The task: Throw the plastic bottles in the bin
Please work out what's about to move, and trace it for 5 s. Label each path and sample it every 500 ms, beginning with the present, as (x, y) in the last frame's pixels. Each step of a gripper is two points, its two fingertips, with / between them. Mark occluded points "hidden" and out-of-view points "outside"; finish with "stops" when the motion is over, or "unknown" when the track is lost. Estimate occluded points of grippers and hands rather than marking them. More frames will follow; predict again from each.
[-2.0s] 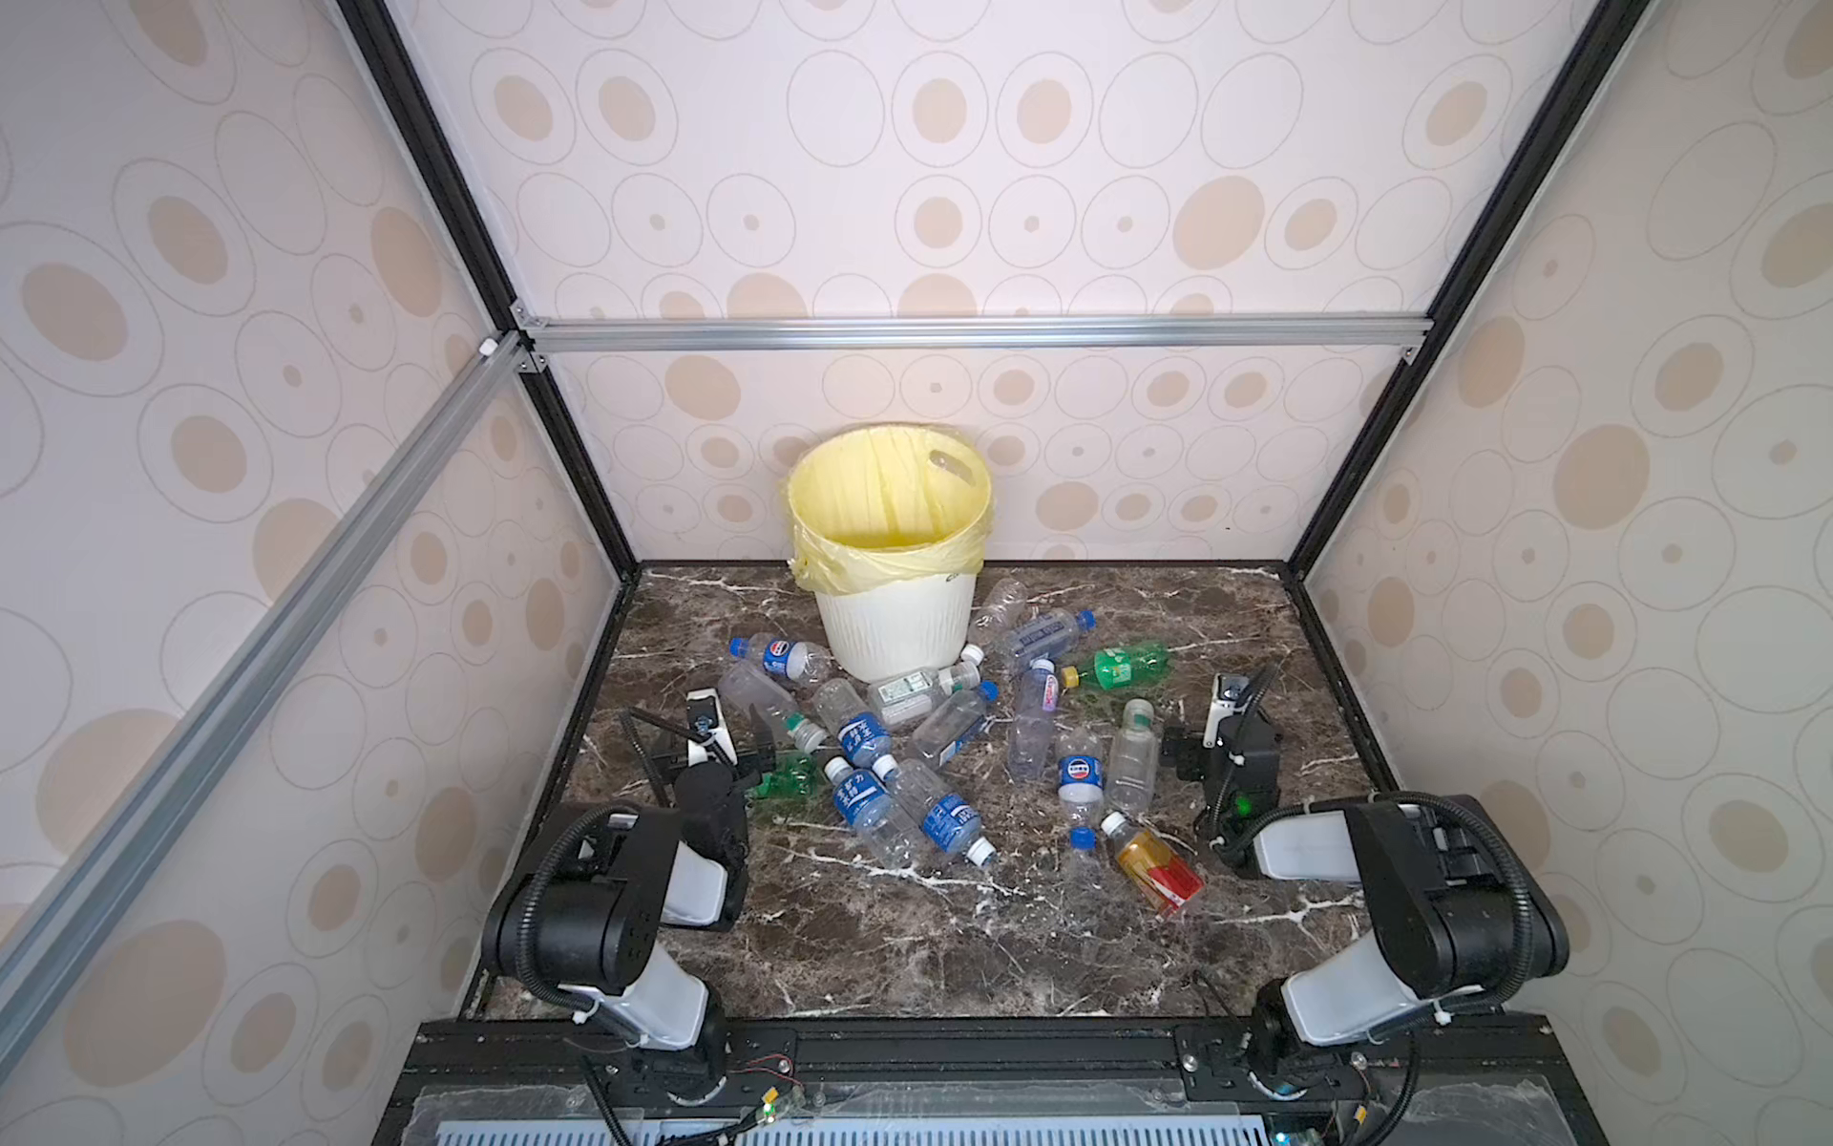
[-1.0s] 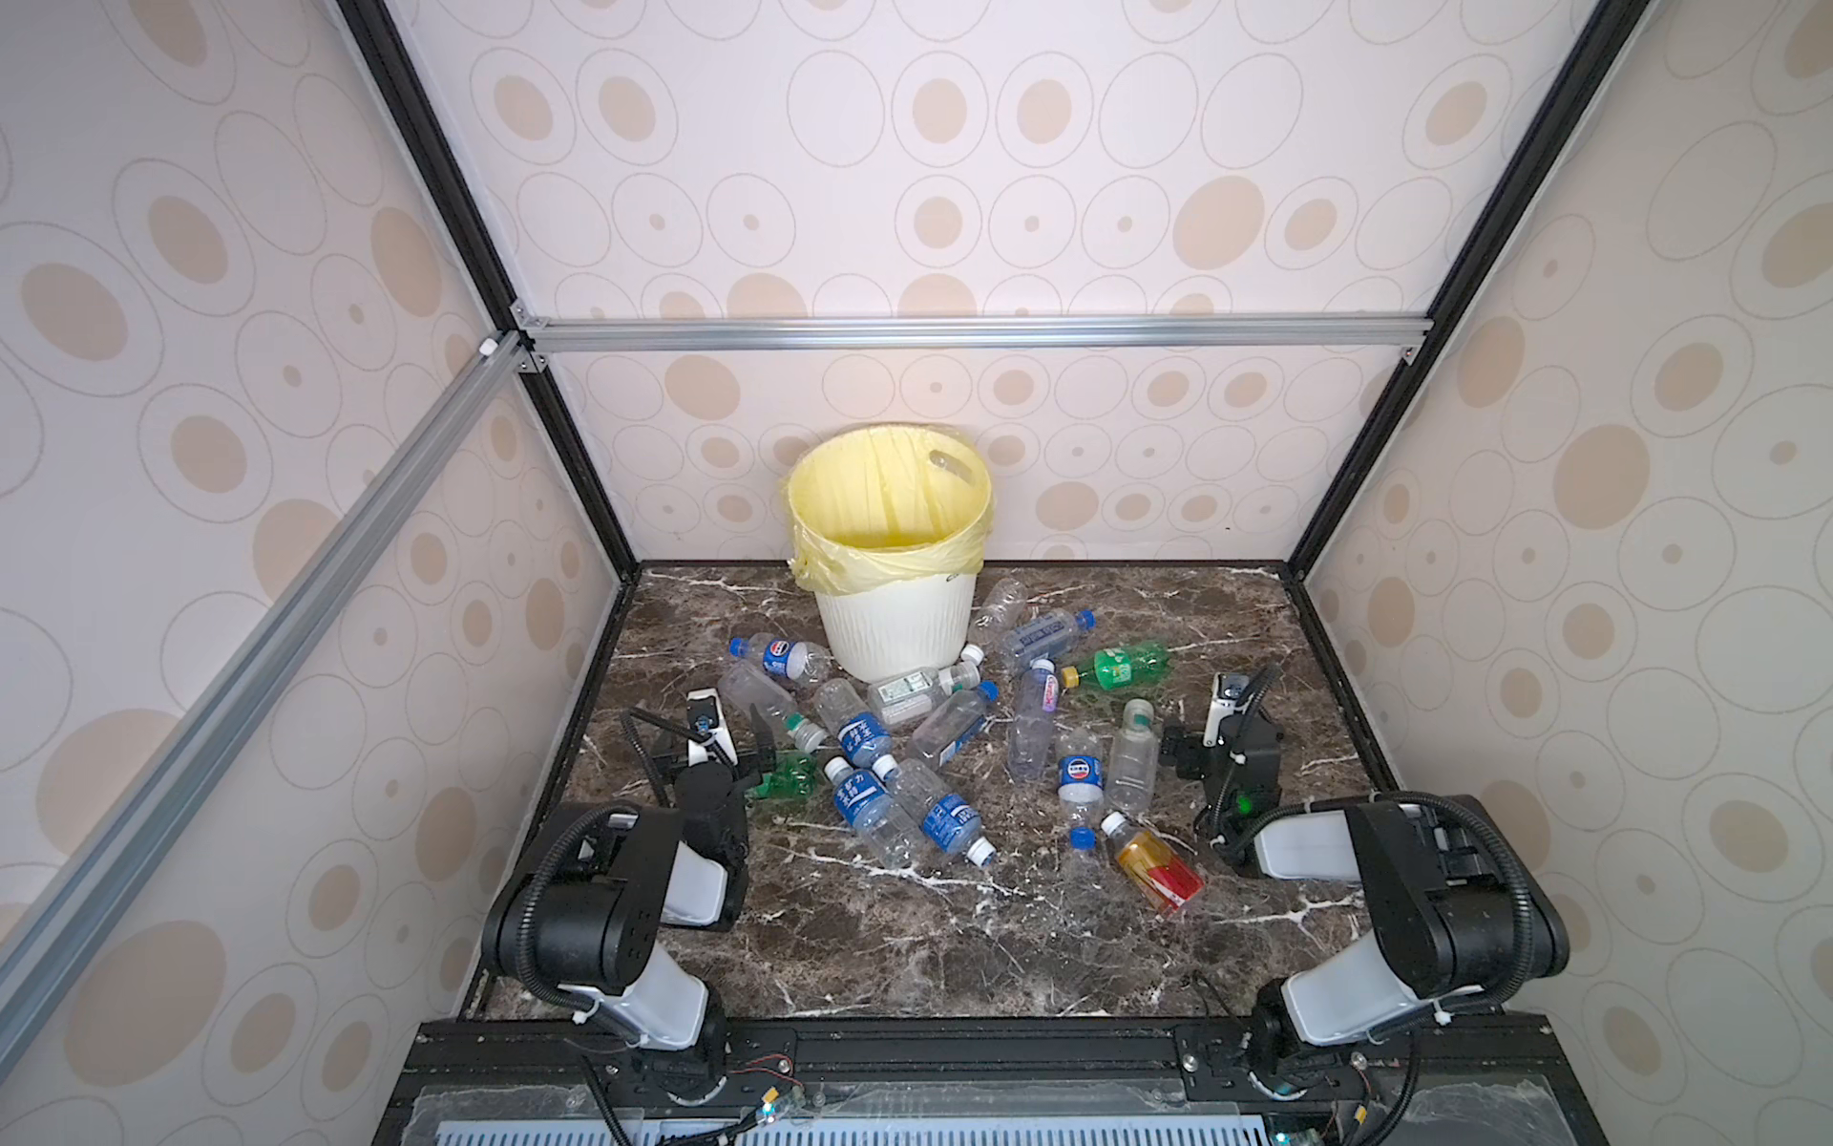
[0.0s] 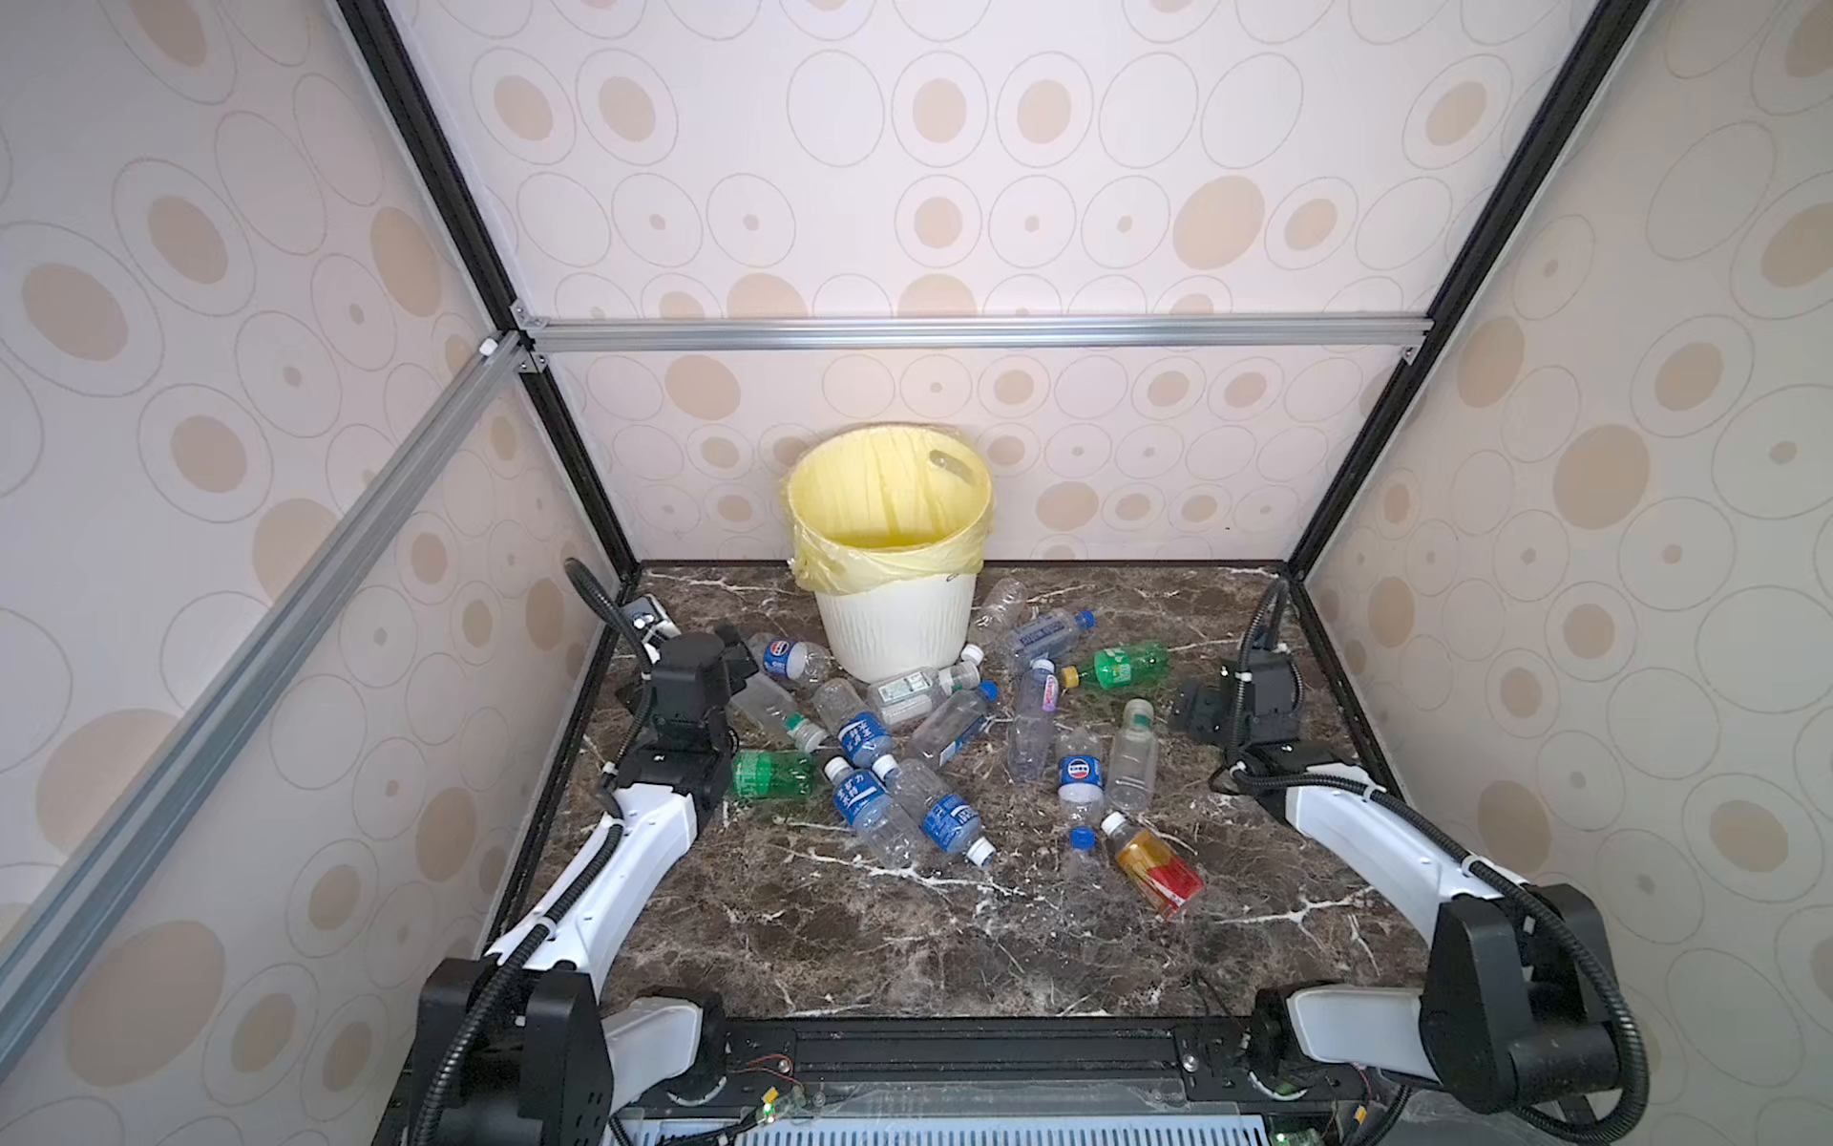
green soda bottle with yellow cap: (765, 776) (765, 776) (765, 776) (765, 776) (765, 776) (761, 783) (757, 789) (773, 703) (823, 642) (863, 627) (883, 621)
left gripper: (656, 656)/(733, 633) (726, 723)/(763, 698) (745, 794)/(776, 736) (739, 811)/(770, 745) (733, 811)/(762, 751) (733, 808)/(759, 758) (733, 806)/(757, 766) (756, 723)/(781, 686) (812, 666)/(838, 624) (853, 652)/(880, 606) (872, 645)/(900, 599)
right gripper: (1180, 696)/(1237, 696) (1051, 696)/(1087, 720) (1011, 719)/(1031, 753) (1002, 725)/(1022, 762) (1002, 725)/(1020, 765) (997, 727)/(1014, 768) (992, 730)/(1009, 770) (966, 717)/(987, 761) (930, 692)/(961, 743) (905, 675)/(944, 727) (891, 668)/(932, 715)

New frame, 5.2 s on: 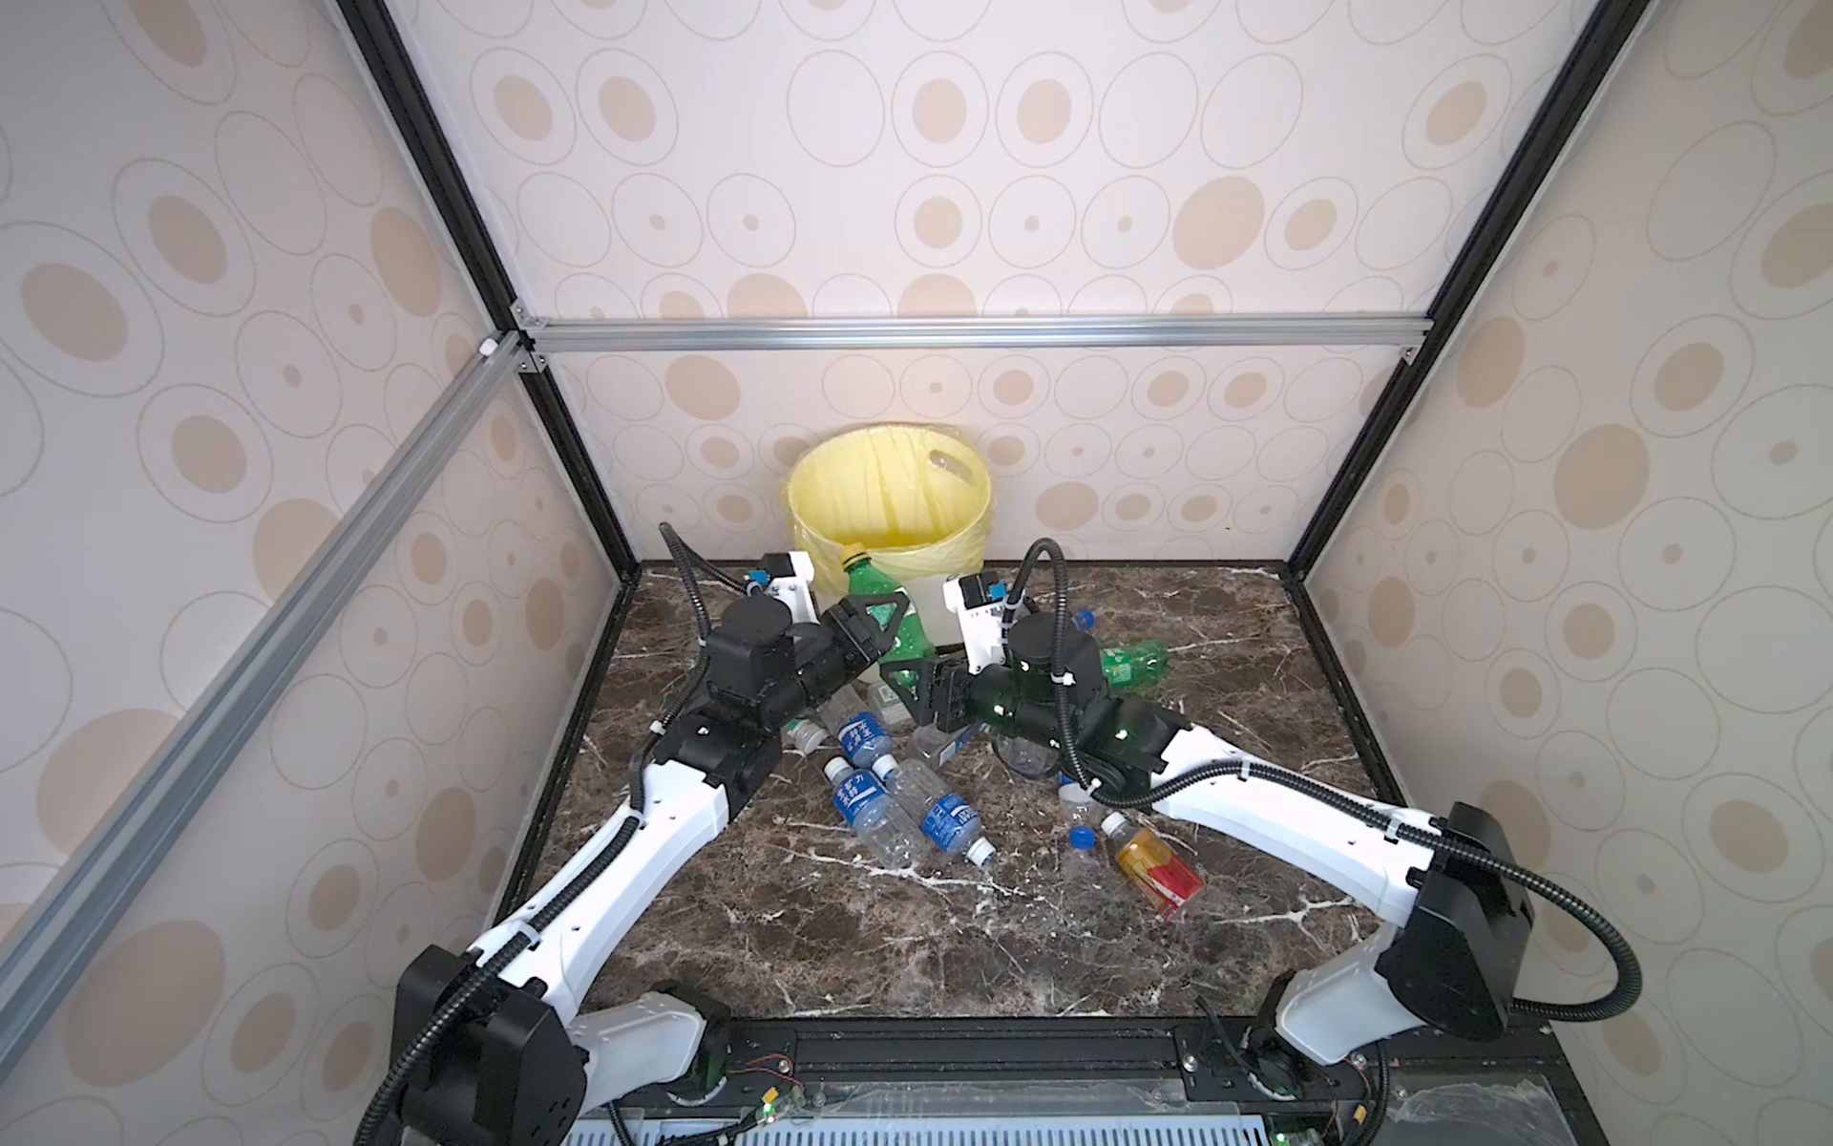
green soda bottle with yellow cap: (891, 619) (919, 558) (953, 458) (939, 437) (882, 547) hidden hidden hidden hidden hidden hidden
left gripper: (879, 642)/(908, 596) (856, 588)/(872, 530) (834, 559)/(836, 494) (822, 574)/(810, 514) (817, 605)/(801, 552) (804, 649)/(791, 601) (823, 692)/(813, 646) (891, 731)/(883, 685) (946, 762)/(940, 716) stops
right gripper: (885, 665)/(928, 711) (915, 613)/(958, 637) (945, 525)/(992, 533) (936, 469)/(973, 490) (909, 535)/(925, 583) (939, 596)/(959, 643) (985, 675)/(1013, 710) (1057, 781)/(1096, 788) (1113, 867)/(1163, 854) (1110, 877)/(1161, 866) (1106, 877)/(1155, 869)

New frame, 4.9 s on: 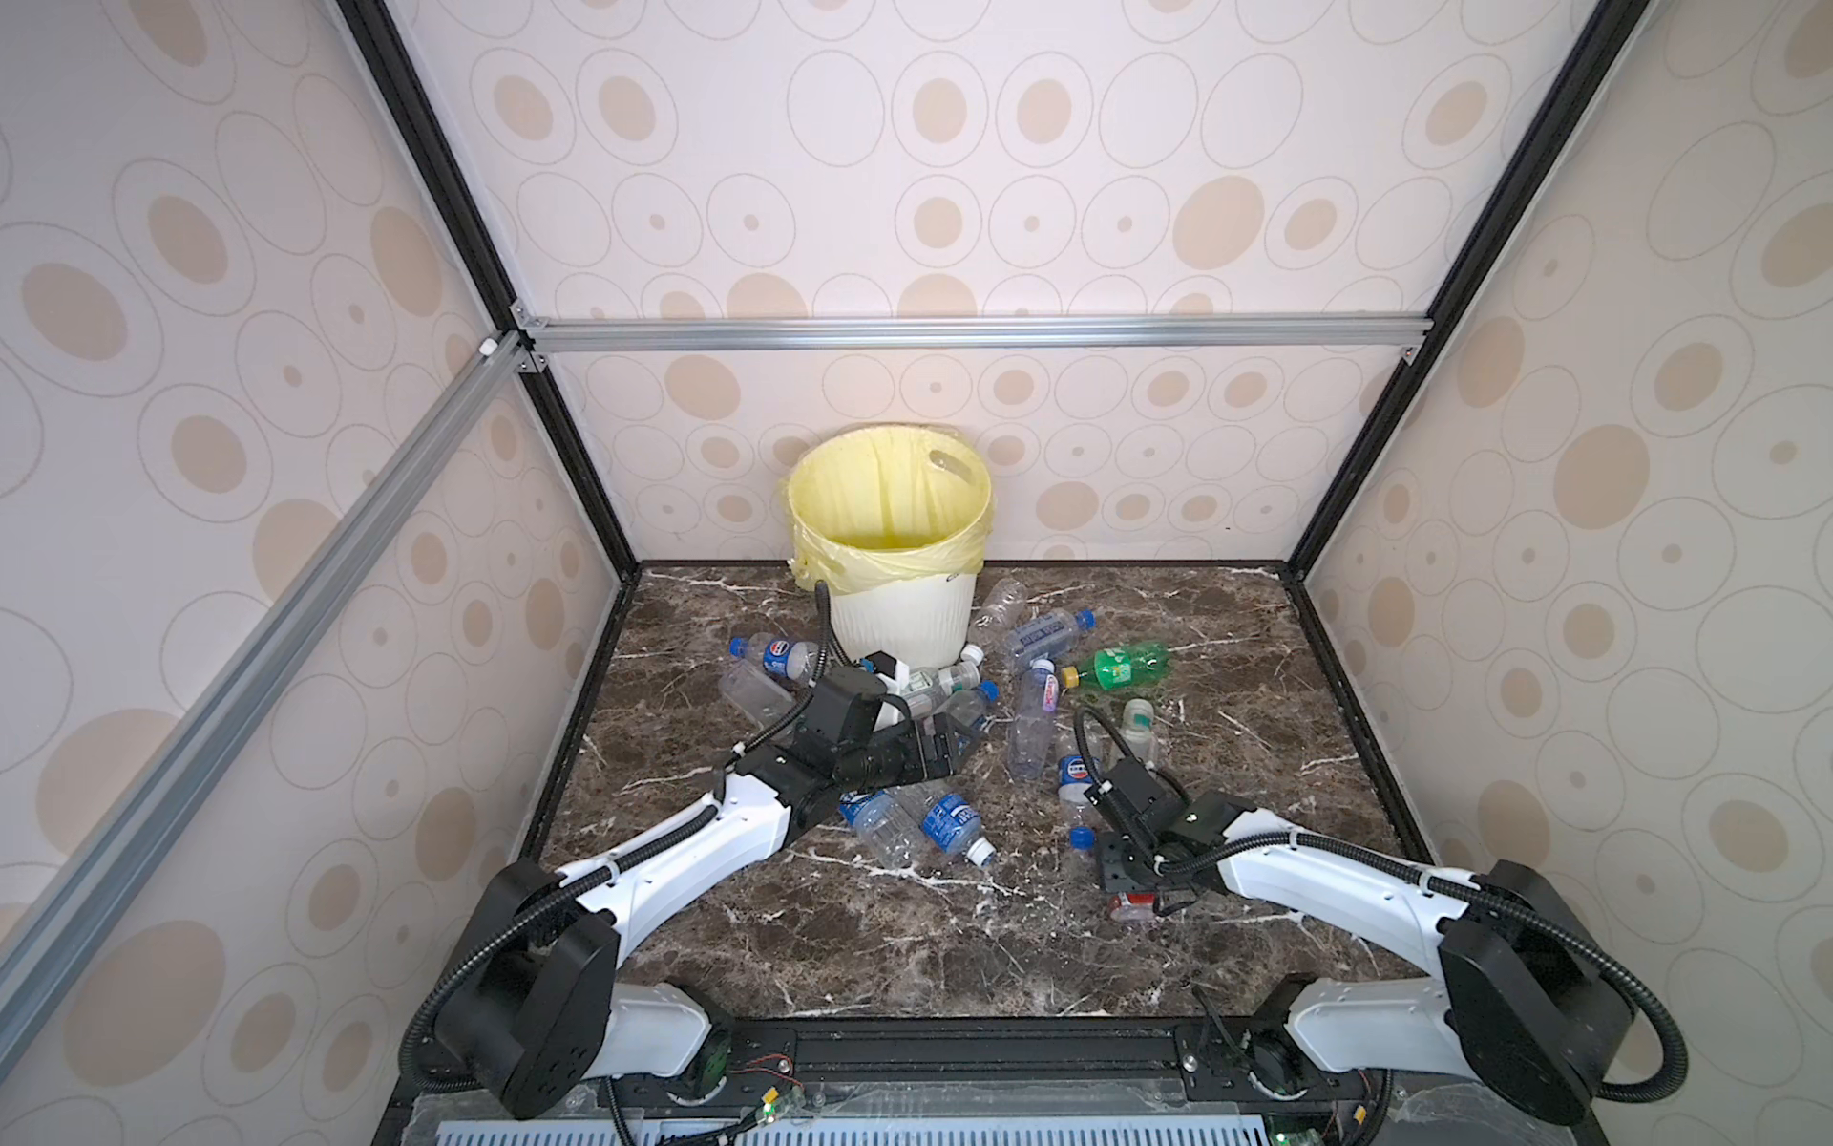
amber tea bottle with red label: (1131, 862) (1121, 842) (1089, 763) (1042, 646) (1014, 524) (1013, 392) (1011, 309) hidden hidden hidden hidden
left gripper: (957, 765)/(951, 719) (959, 763)/(953, 717) (961, 743)/(959, 697) (964, 712)/(968, 664) (961, 682)/(975, 630) (947, 657)/(972, 596) (920, 643)/(944, 580) (880, 640)/(890, 584) (839, 636)/(836, 587) (779, 673)/(789, 636) (745, 699)/(768, 668)
right gripper: (1108, 882)/(1157, 874) (1094, 856)/(1147, 851) (1063, 776)/(1115, 775) (1020, 662)/(1068, 663) (989, 540)/(1039, 548) (980, 407)/(1036, 426) (969, 347)/(1020, 377) (952, 397)/(984, 439) (934, 447)/(948, 501) (914, 609)/(940, 658) (902, 696)/(934, 739)

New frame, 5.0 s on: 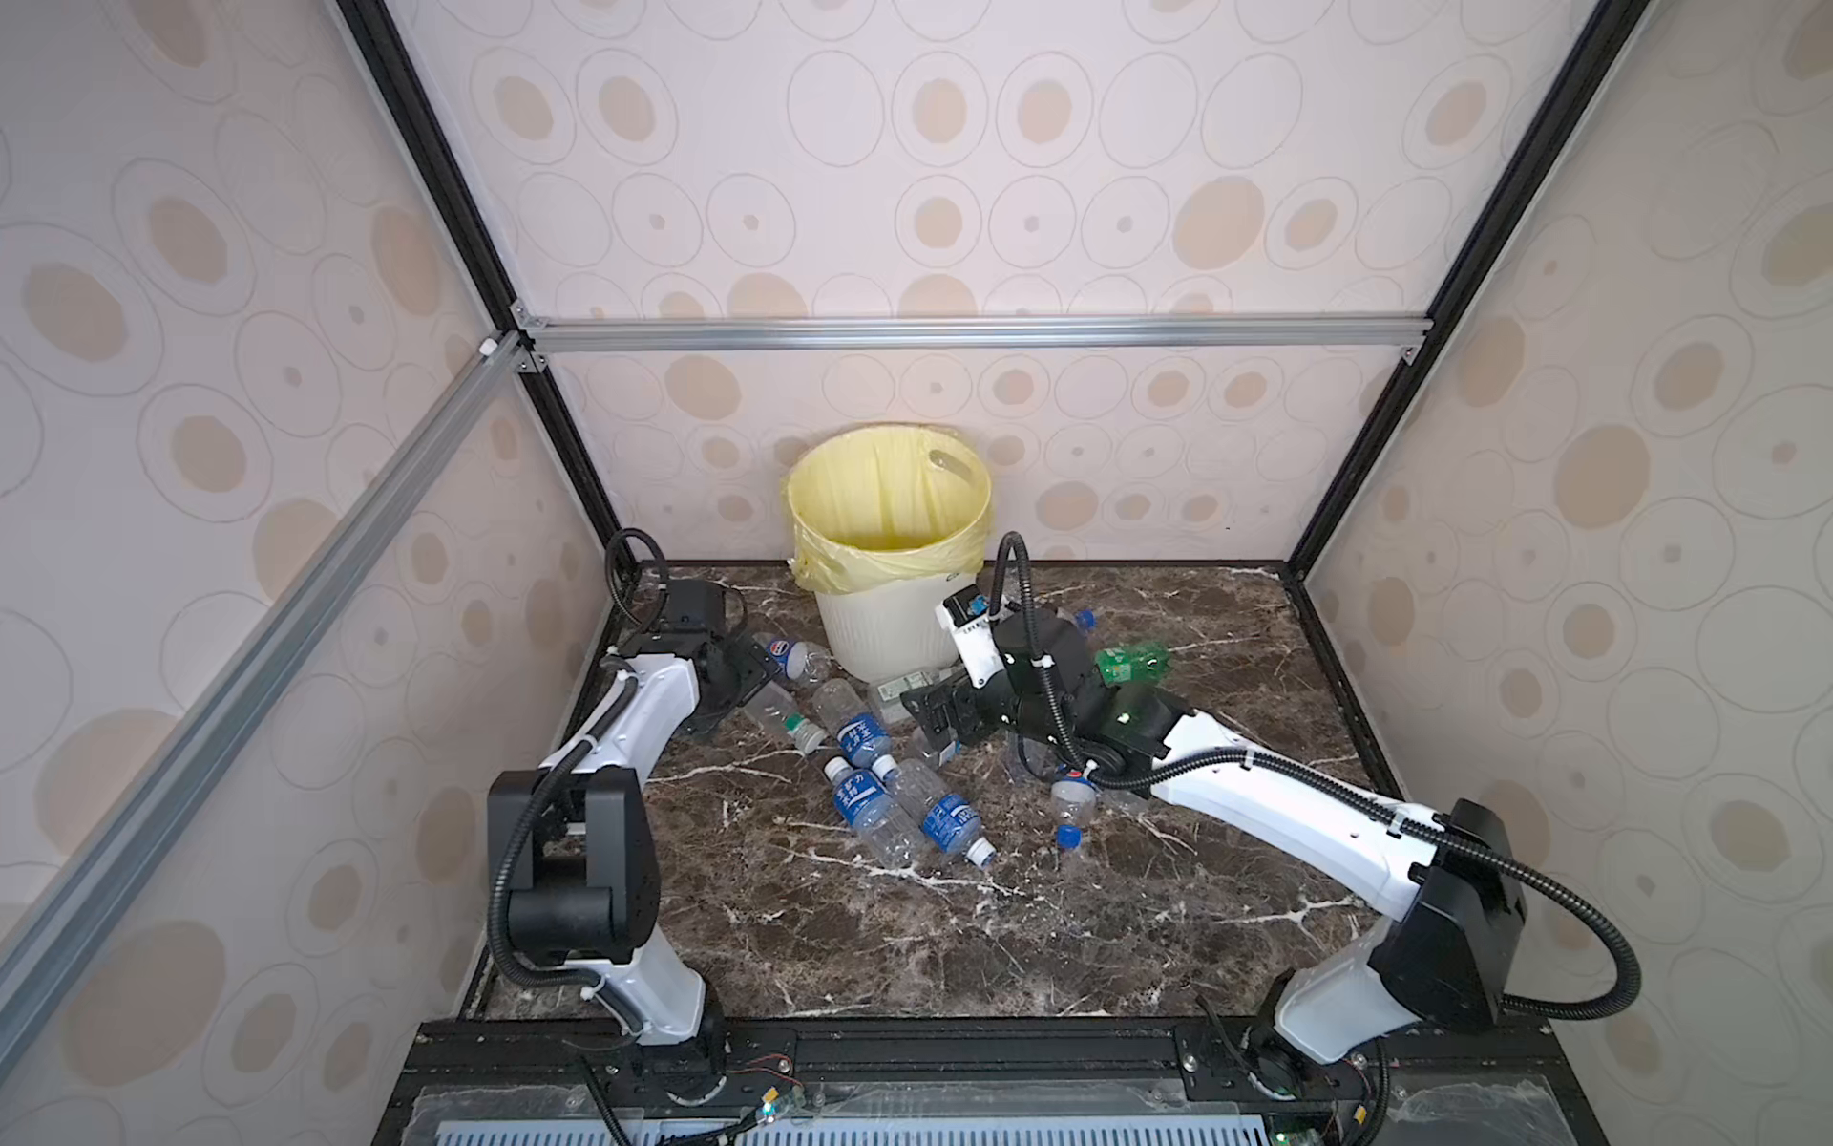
clear bottle with green neck band: (768, 705) (768, 705) (768, 708) (765, 713) (780, 690) (796, 667) (807, 653) (811, 653) (817, 642) (844, 572) (894, 440)
left gripper: (745, 699)/(768, 668) (742, 708)/(770, 676) (739, 711)/(770, 682) (739, 711)/(768, 688) (757, 691)/(785, 659) (774, 671)/(803, 630) (787, 657)/(815, 612) (791, 653)/(819, 609) (790, 643)/(815, 593) (787, 615)/(808, 560) (827, 622)/(854, 564)
right gripper: (902, 696)/(934, 739) (888, 705)/(922, 751) (891, 716)/(919, 756) (888, 713)/(916, 756) (863, 712)/(891, 751) (837, 711)/(866, 745) (821, 708)/(852, 737) (820, 701)/(854, 721) (825, 688)/(859, 685) (849, 630)/(882, 616) (898, 515)/(937, 503)

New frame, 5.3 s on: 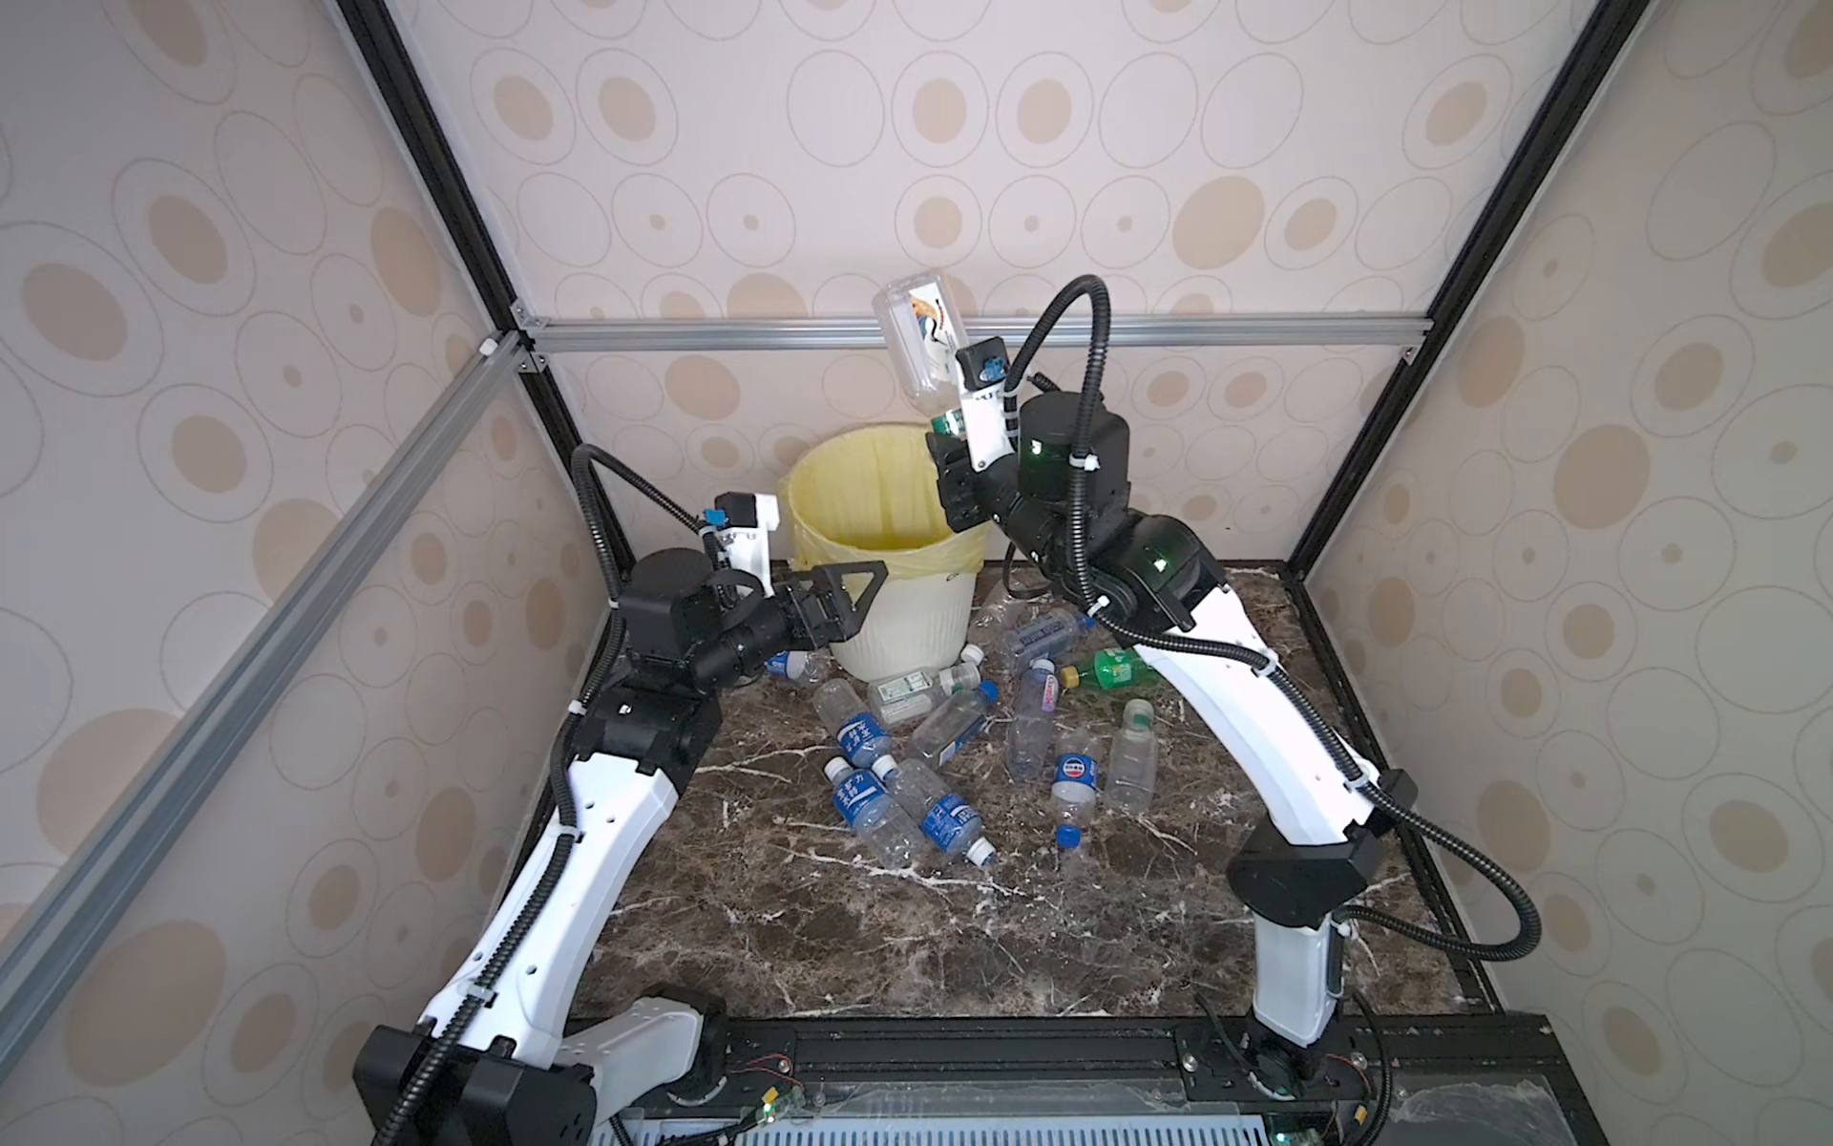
clear bottle with green neck band: (928, 352) (988, 312) (899, 527) hidden hidden hidden hidden hidden hidden hidden hidden
left gripper: (853, 627)/(885, 567) (877, 641)/(907, 578) (868, 647)/(891, 584) (853, 654)/(873, 595) (806, 668)/(826, 624) (761, 681)/(782, 650) stops
right gripper: (931, 438)/(974, 427) (979, 376)/(1022, 381) (922, 444)/(934, 501) (950, 411)/(964, 479) (901, 545)/(926, 600) (856, 672)/(891, 714) (856, 689)/(889, 730) (856, 705)/(888, 745) stops

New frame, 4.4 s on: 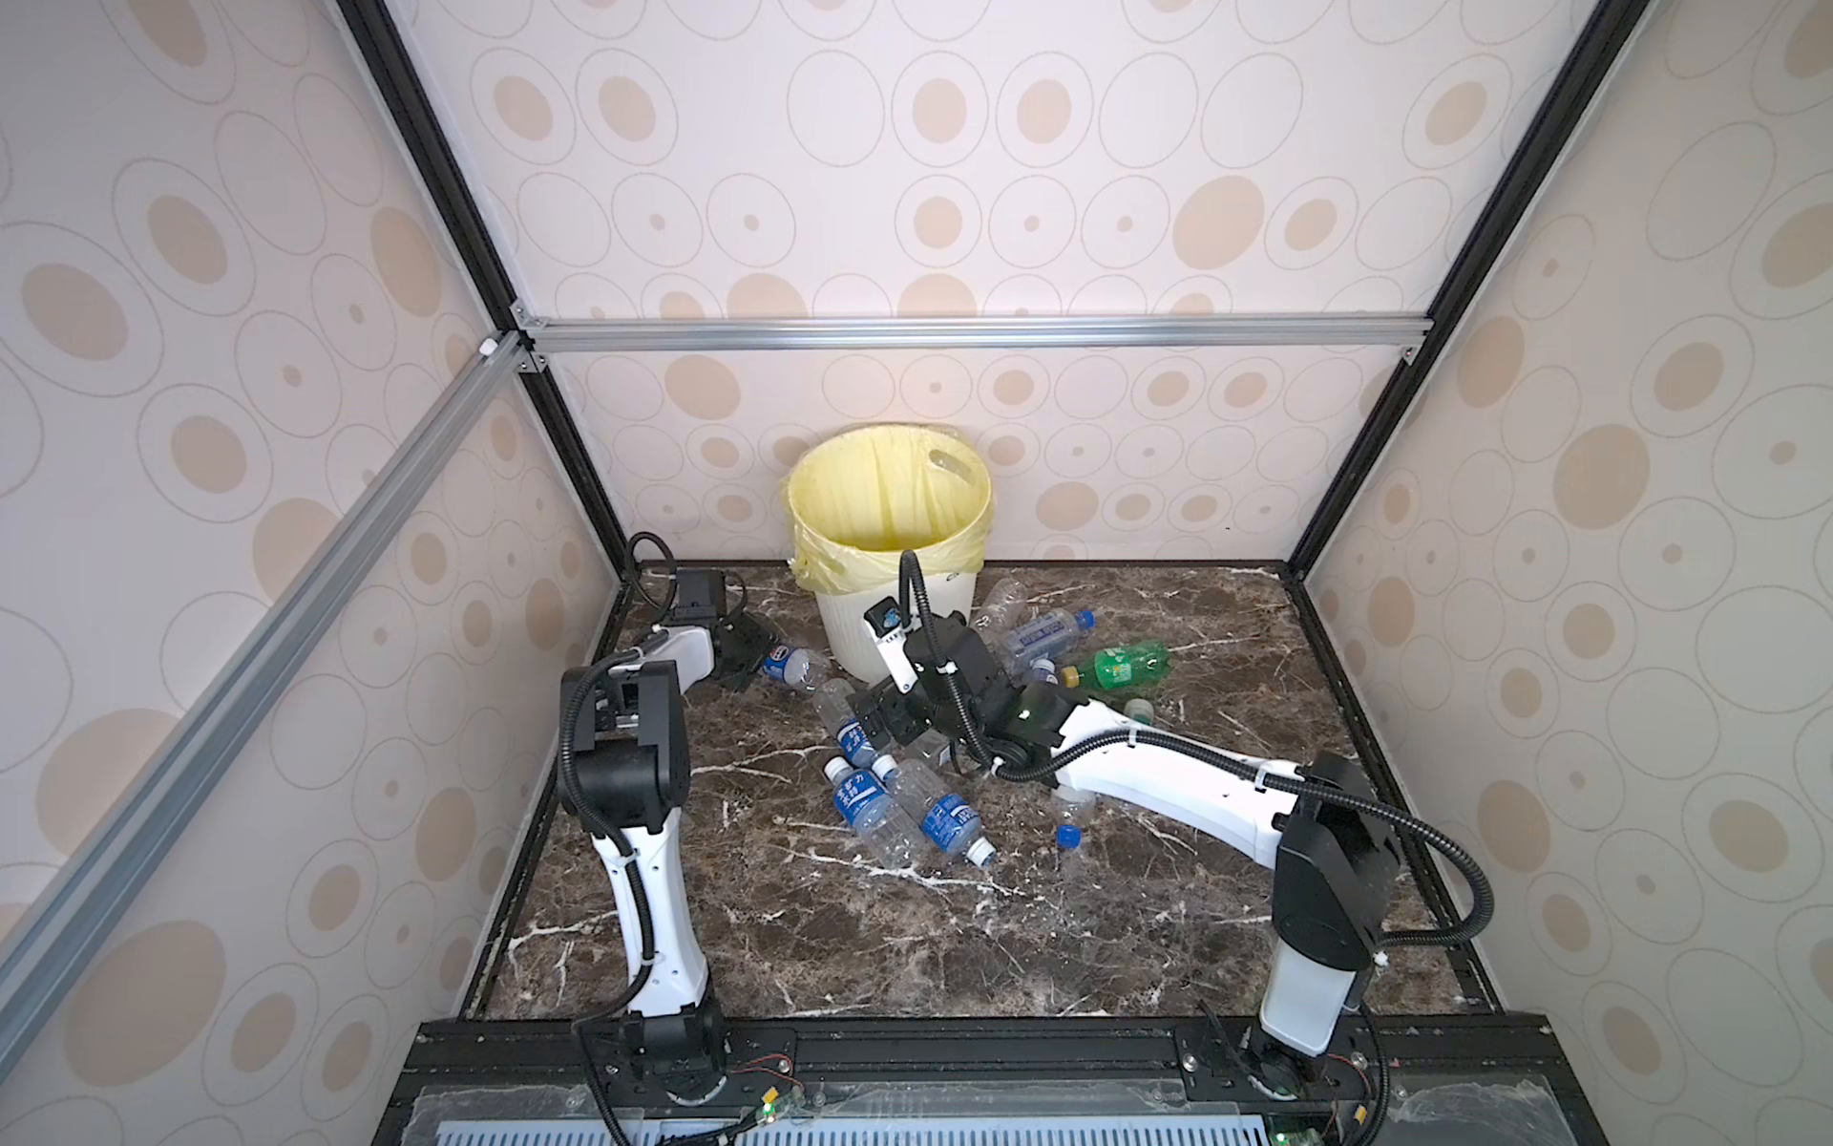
Pepsi bottle with blue cap: (782, 668) (785, 673) (810, 673) (836, 673) (851, 670) (862, 668) (868, 659) (935, 564) (999, 455) (982, 427) hidden
left gripper: (745, 676)/(768, 639) (747, 679)/(768, 645) (773, 673)/(792, 639) (799, 668)/(816, 633) (815, 668)/(837, 630) (826, 668)/(855, 625) (833, 639)/(862, 587) (861, 642)/(888, 582) (886, 646)/(912, 579) (894, 649)/(916, 582) (879, 659)/(897, 593)
right gripper: (851, 702)/(885, 745) (851, 702)/(885, 745) (843, 703)/(879, 743) (836, 705)/(874, 742) (851, 705)/(889, 713) (862, 705)/(902, 690) (874, 693)/(911, 679) (930, 609)/(978, 598) (982, 510)/(1040, 503) (979, 440)/(1025, 458) (934, 447)/(951, 513)

